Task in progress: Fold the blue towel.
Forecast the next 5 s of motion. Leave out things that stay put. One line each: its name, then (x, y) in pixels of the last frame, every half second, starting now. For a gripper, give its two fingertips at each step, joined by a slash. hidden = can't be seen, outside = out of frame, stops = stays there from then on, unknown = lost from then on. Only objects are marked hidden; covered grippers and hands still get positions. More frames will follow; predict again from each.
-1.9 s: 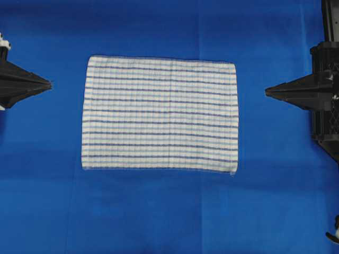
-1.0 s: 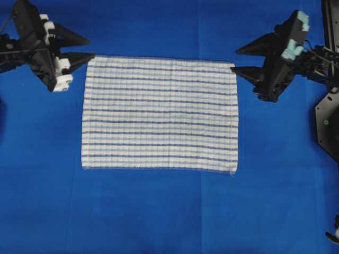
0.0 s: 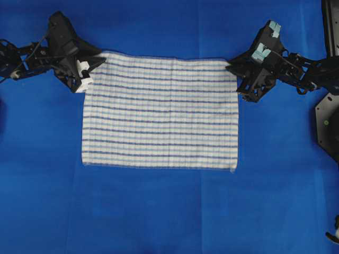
blue-striped white towel: (160, 112) (160, 111) (161, 113) (161, 127) (160, 137) stops
robot's left gripper: (100, 54)/(104, 61) (100, 62)/(101, 65) (102, 63)/(103, 65) (99, 96)/(99, 100) (93, 137)/(93, 140) (90, 142)/(89, 145) (95, 127)/(91, 156) (101, 103)/(100, 130) (102, 97)/(102, 122) (104, 114)/(104, 117) (102, 114)/(103, 117)
robot's right gripper: (229, 69)/(233, 64) (230, 64)/(231, 61) (232, 62)/(233, 60) (235, 97)/(236, 94) (238, 136)/(239, 133) (233, 144)/(234, 141) (231, 158)/(236, 129) (228, 134)/(235, 107) (227, 121)/(237, 96) (228, 116)/(230, 112) (229, 116)/(229, 114)

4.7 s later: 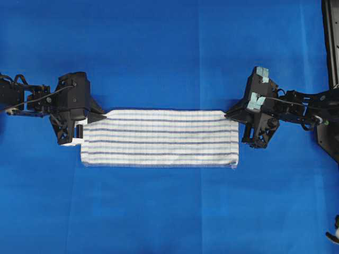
blue-striped white towel: (160, 138) (161, 135) (161, 131) (164, 123) (176, 112) (194, 103) (204, 99) (196, 101) (183, 103) (176, 103) (169, 103)
robot's left gripper: (104, 114)/(104, 117) (102, 112)/(102, 115) (100, 113)/(100, 117) (116, 136)/(116, 140) (155, 156)/(154, 159) (194, 164)/(194, 168) (216, 159)/(216, 163) (196, 157)/(196, 161) (173, 158)/(173, 161) (171, 159)/(171, 162) (157, 149)/(162, 177)
robot's right gripper: (229, 116)/(230, 115) (228, 114)/(229, 113) (234, 113)/(235, 112) (219, 87)/(219, 86) (203, 48)/(204, 47) (198, 26)/(199, 25) (202, 19)/(203, 17) (191, 19)/(191, 18) (167, 22)/(168, 21) (165, 27)/(166, 25) (154, 35)/(167, 8)

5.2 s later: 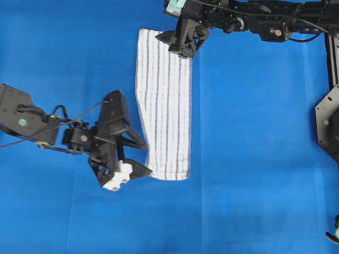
blue-striped white towel: (165, 103) (162, 105) (162, 105) (162, 105) (162, 105) (162, 105) (161, 104) (160, 101) (160, 103) (160, 107) (159, 123)
robot's left gripper: (146, 146)/(151, 174) (125, 121)/(128, 151) (116, 74)/(121, 105) (114, 70)/(119, 101) (125, 32)/(135, 61) (134, 18)/(147, 43) (139, 28)/(147, 45) (145, 36)/(146, 39) (146, 29)/(148, 32) (143, 45)/(144, 49) (140, 97)/(141, 101)
robot's right gripper: (154, 36)/(167, 8) (176, 41)/(189, 13) (202, 71)/(213, 42) (206, 83)/(216, 54) (197, 49)/(212, 24) (184, 41)/(201, 20) (186, 44)/(199, 28) (189, 41)/(191, 39) (186, 32)/(187, 30) (184, 44)/(186, 42) (186, 95)/(188, 93)

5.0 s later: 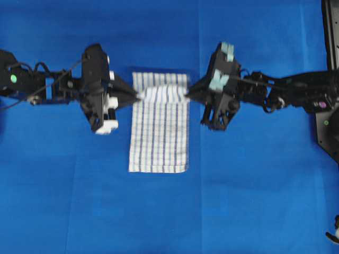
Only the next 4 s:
blue-striped white towel: (159, 123) (159, 131) (159, 135) stops
robot's left gripper: (140, 97)/(141, 101) (136, 149)/(136, 153) (137, 155)/(136, 159) (133, 134)/(132, 163) (122, 126)/(119, 157) (84, 112)/(76, 147) (50, 98)/(43, 133) (43, 100)/(36, 133) (43, 100)/(36, 133)
robot's right gripper: (186, 95)/(188, 93) (186, 133)/(186, 130) (185, 140)/(186, 137) (183, 157)/(189, 125) (190, 153)/(194, 120) (234, 140)/(233, 102) (267, 137)/(263, 100) (268, 134)/(267, 99) (268, 134)/(267, 99)

